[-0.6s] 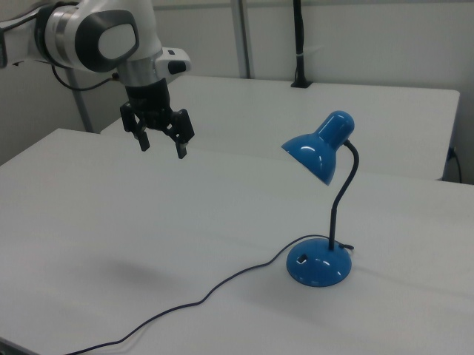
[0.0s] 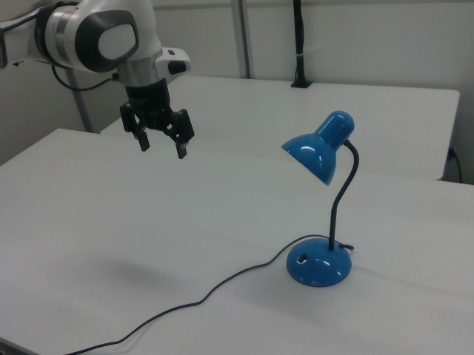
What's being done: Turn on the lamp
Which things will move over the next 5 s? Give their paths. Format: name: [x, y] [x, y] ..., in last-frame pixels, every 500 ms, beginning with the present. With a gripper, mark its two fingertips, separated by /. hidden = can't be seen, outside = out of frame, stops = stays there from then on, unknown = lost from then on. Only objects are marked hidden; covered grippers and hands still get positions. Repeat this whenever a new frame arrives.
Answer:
gripper: [182, 157]/[148, 151] [182, 157]/[148, 151] [193, 164]/[153, 165] [219, 205]/[188, 205] [243, 223]/[243, 223] [275, 233]/[275, 233] [298, 248]/[298, 248] [302, 251]/[302, 251] [307, 257]/[307, 257] [308, 257]/[308, 257] [281, 252]/[281, 252]

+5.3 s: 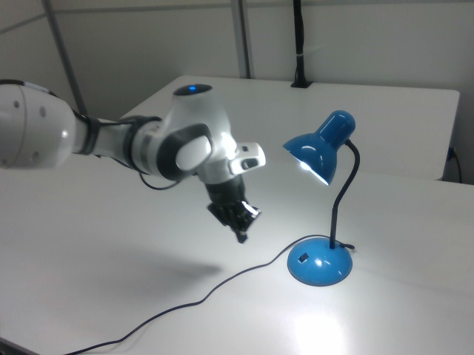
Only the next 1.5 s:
gripper: [246, 242]/[245, 242] [197, 207]/[185, 205] [184, 167]/[147, 164] [184, 158]/[148, 153]

